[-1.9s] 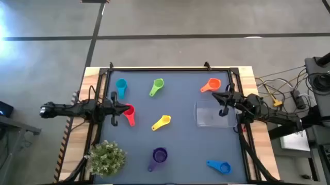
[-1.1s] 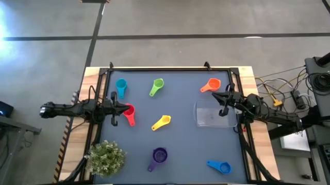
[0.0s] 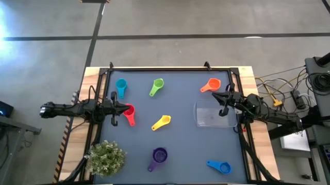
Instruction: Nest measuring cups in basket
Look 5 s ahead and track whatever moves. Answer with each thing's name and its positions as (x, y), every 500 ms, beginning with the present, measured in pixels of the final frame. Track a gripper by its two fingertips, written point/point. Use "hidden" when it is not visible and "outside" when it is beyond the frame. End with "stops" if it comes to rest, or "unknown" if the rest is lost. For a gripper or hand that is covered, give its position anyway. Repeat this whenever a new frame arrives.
robot's right gripper: (210, 94)/(210, 94) (210, 94)/(210, 94) (210, 94)/(210, 94) (210, 94)/(210, 94) (210, 94)/(210, 94) (210, 94)/(210, 94) (210, 94)/(210, 94) (210, 94)/(210, 94) (213, 84)/(214, 83) (205, 87)/(207, 82) (213, 81)/(217, 78)

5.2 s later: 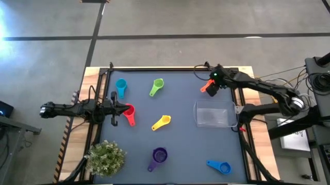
orange measuring cup: (211, 85) (211, 85) (211, 84) (211, 84) (211, 83) (211, 83) (209, 82) (199, 83) (185, 107) (171, 136) (164, 149)
robot's right gripper: (212, 83)/(216, 80) (211, 87)/(215, 83) (212, 84)/(214, 82) (211, 85)/(213, 83) (212, 84)/(214, 82) (213, 84)/(214, 82) (213, 81)/(213, 81) (203, 83)/(203, 83) (190, 112)/(190, 112) (177, 139)/(177, 139) (170, 151)/(170, 151)

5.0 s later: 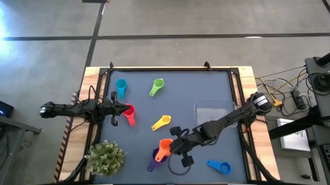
orange measuring cup: (164, 149) (159, 153) (157, 155) stops
robot's left gripper: (131, 107)/(131, 107) (131, 107)/(131, 107) (131, 107)/(131, 107) (131, 107)/(131, 107) (131, 107)/(131, 107) (131, 107)/(131, 107) (131, 107)/(131, 107) (125, 99)/(125, 99) (128, 96)/(128, 96) (140, 106)/(141, 106) (134, 110)/(138, 113)
robot's right gripper: (170, 150)/(170, 150) (164, 155)/(164, 155) (163, 157)/(163, 157) (164, 159)/(163, 154) (168, 152)/(166, 145) (198, 138)/(196, 132) (205, 134)/(203, 127) stops

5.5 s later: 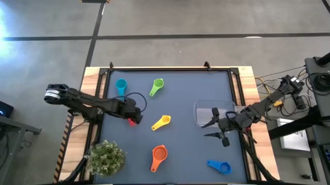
red measuring cup: (129, 114) (132, 115) (141, 118) (155, 148) (159, 157) (158, 156) stops
robot's left gripper: (131, 112)/(136, 115) (134, 115)/(137, 116) (149, 119)/(149, 119) (158, 147)/(158, 147) (159, 158)/(159, 158) (162, 157)/(162, 159) (161, 144)/(163, 151) (162, 139)/(163, 143) (167, 146)/(168, 149) (164, 139)/(164, 142) (134, 96)/(136, 97)

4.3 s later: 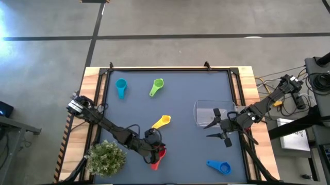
teal measuring cup: (121, 87) (121, 87) (121, 87) (121, 87) (121, 87) (123, 90) (128, 101) (138, 119) (147, 135) (154, 147) (155, 151)
robot's left gripper: (165, 146)/(166, 149) (143, 111)/(145, 113) (127, 85)/(131, 87) (124, 85)/(130, 88) (125, 86)/(129, 87) (126, 87)/(126, 87) (131, 96)/(131, 96) (143, 118)/(143, 118) (152, 128)/(152, 128) (159, 147)/(159, 147) (160, 151)/(160, 151)
robot's right gripper: (206, 135)/(204, 129) (205, 133)/(203, 126) (206, 130)/(204, 124) (207, 129)/(206, 122) (207, 129)/(206, 122) (207, 129)/(206, 122) (207, 127)/(206, 120) (214, 121)/(212, 114) stops

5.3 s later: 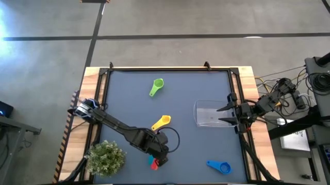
green measuring cup: (157, 86) (157, 86) (157, 86) (157, 86) hidden (157, 86) (157, 86) (156, 86) (156, 104) (157, 127) (158, 149)
robot's left gripper: (160, 151)/(160, 151) (160, 149)/(161, 153) (162, 130)/(164, 134) (158, 97)/(161, 102) (153, 89)/(159, 95) (151, 86)/(157, 91) (152, 87)/(157, 91) (152, 88)/(155, 90) (153, 101)/(156, 104) (151, 138)/(155, 141) (152, 155)/(156, 159)

